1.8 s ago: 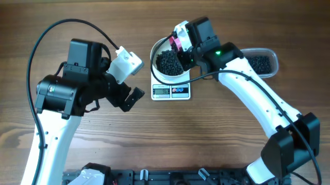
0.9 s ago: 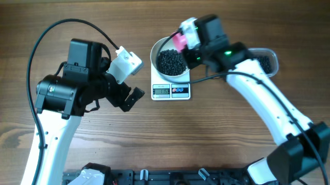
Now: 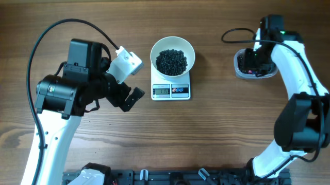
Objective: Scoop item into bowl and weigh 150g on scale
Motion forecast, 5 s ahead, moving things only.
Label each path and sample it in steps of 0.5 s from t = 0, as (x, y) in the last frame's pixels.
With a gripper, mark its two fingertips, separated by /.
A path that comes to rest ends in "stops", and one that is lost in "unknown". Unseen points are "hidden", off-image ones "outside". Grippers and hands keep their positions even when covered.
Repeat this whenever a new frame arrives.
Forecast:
pink scoop with blue handle: (254, 67) (256, 64) (261, 64) (245, 50) (190, 30) (186, 36) (190, 38) (193, 41) (194, 42) (192, 46) (189, 50)
robot's right gripper: (250, 67)/(250, 67) (254, 65)/(254, 65) (263, 66)/(263, 67) (250, 54)/(251, 54) (195, 33)/(195, 33) (191, 40)/(192, 40) (189, 47)/(190, 47) (190, 47)/(190, 47) (193, 48)/(194, 47) (190, 53)/(191, 52) (188, 58)/(189, 58)

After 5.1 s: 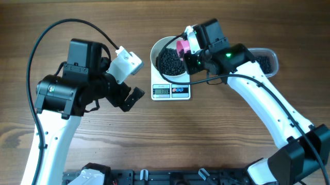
pink scoop with blue handle: (188, 51) (185, 52) hidden hidden hidden (249, 66) (255, 66) (242, 61) (216, 52) (189, 43) (189, 39)
robot's right gripper: (188, 59)/(188, 59) (186, 56)/(186, 56) (187, 55)/(188, 55) (255, 58)/(255, 58) (251, 67)/(252, 67) (244, 66)/(245, 66) (253, 68)/(253, 68) (259, 61)/(259, 61) (197, 50)/(197, 50) (187, 49)/(188, 49) (188, 44)/(188, 43)

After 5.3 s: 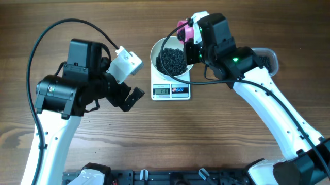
pink scoop with blue handle: (189, 37) (188, 40) (187, 42) hidden hidden hidden (204, 42) (195, 47) (186, 53) (184, 55) (182, 58)
robot's right gripper: (187, 44)/(188, 44) (185, 47)/(186, 47) (184, 49)/(184, 49) (217, 44)/(218, 44) (264, 61)/(265, 61) (266, 61)/(268, 61) (216, 46)/(217, 46) (201, 47)/(201, 47) (185, 57)/(186, 57) (187, 59)/(187, 59) (182, 61)/(183, 61)

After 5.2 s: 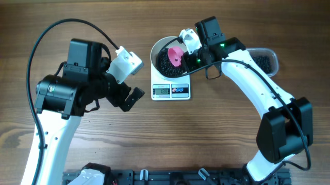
pink scoop with blue handle: (181, 59) (180, 57) (181, 53) (208, 47) (236, 43) hidden hidden (228, 93) (224, 102) (217, 118) (219, 123)
robot's right gripper: (183, 62)/(183, 62) (179, 61)/(179, 61) (180, 56)/(181, 56) (200, 38)/(200, 38) (252, 59)/(253, 59) (265, 63)/(265, 63) (265, 59)/(265, 59) (260, 79)/(261, 80) (218, 116)/(220, 118) (230, 107)/(244, 126) (217, 106)/(229, 112)

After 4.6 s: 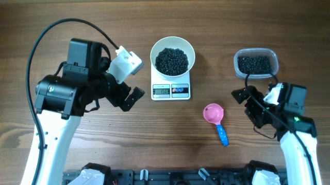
pink scoop with blue handle: (216, 121) (220, 124) (231, 126) (243, 119) (245, 112) stops
robot's right gripper: (233, 93)/(245, 111) (215, 109)/(224, 113) (244, 121)/(244, 121) (253, 120)/(254, 121) (259, 98)/(262, 125) (253, 93)/(246, 119) (256, 115)/(292, 112) (253, 114)/(288, 112) (241, 96)/(270, 94) (232, 98)/(260, 93) (225, 99)/(253, 91)

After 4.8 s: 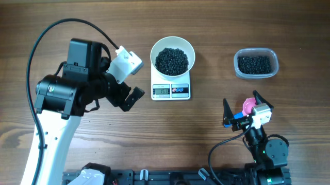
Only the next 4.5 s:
robot's left gripper: (123, 71)/(143, 93) (118, 75)/(141, 94) (89, 96)/(119, 101) (92, 94)/(121, 100) (98, 97)/(123, 100) (95, 98)/(121, 99) stops

